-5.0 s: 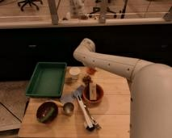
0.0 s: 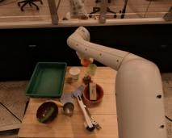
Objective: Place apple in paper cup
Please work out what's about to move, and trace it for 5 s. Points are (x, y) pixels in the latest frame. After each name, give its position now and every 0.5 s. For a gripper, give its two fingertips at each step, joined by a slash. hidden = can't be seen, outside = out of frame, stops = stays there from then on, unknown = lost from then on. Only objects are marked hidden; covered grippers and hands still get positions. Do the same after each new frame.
red apple: (86, 62) (86, 61) (85, 61) (85, 60) (83, 61) (81, 63) (78, 63) (76, 66) stops
robot's right gripper: (87, 63)/(86, 63) (87, 62)/(86, 62) (87, 62)/(86, 61) (87, 61)/(86, 61) (84, 62)/(83, 62) (82, 64)/(81, 64) (79, 65)/(78, 65) (76, 67)/(75, 67) (76, 68)/(75, 68) (78, 69)/(72, 68) (83, 68)/(67, 66)

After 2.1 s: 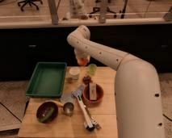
red apple: (82, 61) (80, 63) (77, 64) (75, 66) (75, 66) (75, 66) (74, 65) (74, 68) (74, 71) (74, 73) (74, 73)
robot's right gripper: (84, 63)/(83, 62) (81, 64)/(80, 64) (78, 65)/(77, 65) (76, 67)/(75, 67) (76, 68)/(75, 68) (79, 69)/(71, 68) (83, 68)/(67, 66) stops

